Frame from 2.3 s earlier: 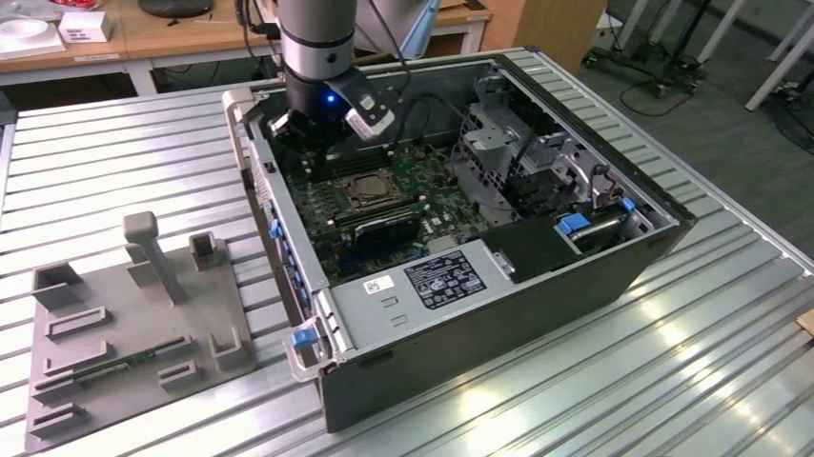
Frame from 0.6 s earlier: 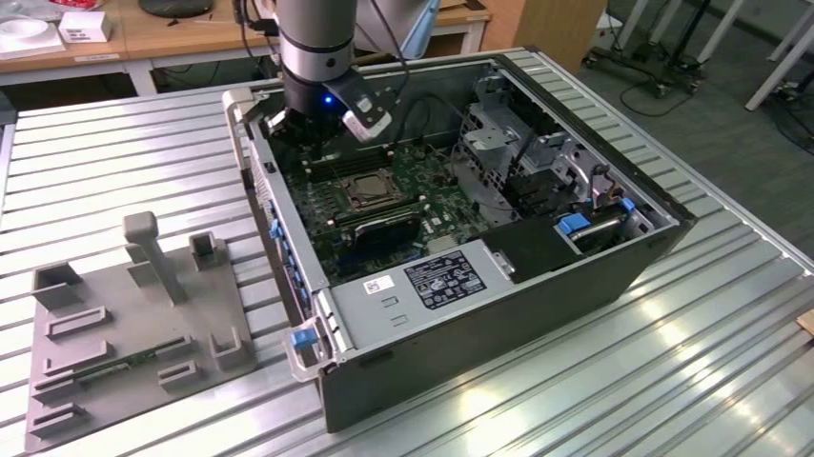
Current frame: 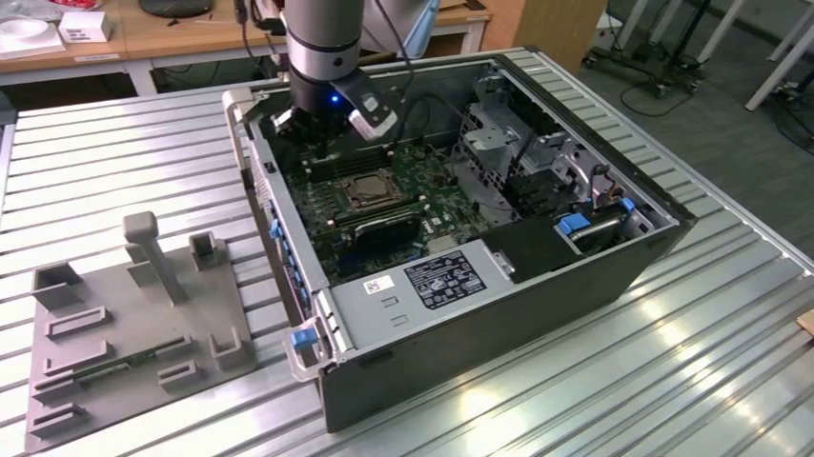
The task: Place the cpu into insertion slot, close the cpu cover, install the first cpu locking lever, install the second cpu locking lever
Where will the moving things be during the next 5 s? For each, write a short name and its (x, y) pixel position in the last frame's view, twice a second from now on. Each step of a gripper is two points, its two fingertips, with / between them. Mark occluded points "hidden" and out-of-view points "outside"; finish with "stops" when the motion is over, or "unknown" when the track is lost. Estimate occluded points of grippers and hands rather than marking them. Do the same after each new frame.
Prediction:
metal cpu locking lever: (327, 163) (333, 159) (344, 160) (357, 164) stops
gripper: (322, 158)/(321, 158) (330, 155)/(329, 155) (339, 152)/(338, 152) (342, 151)/(342, 151) (343, 151)/(342, 152) (344, 152)/(344, 152) stops

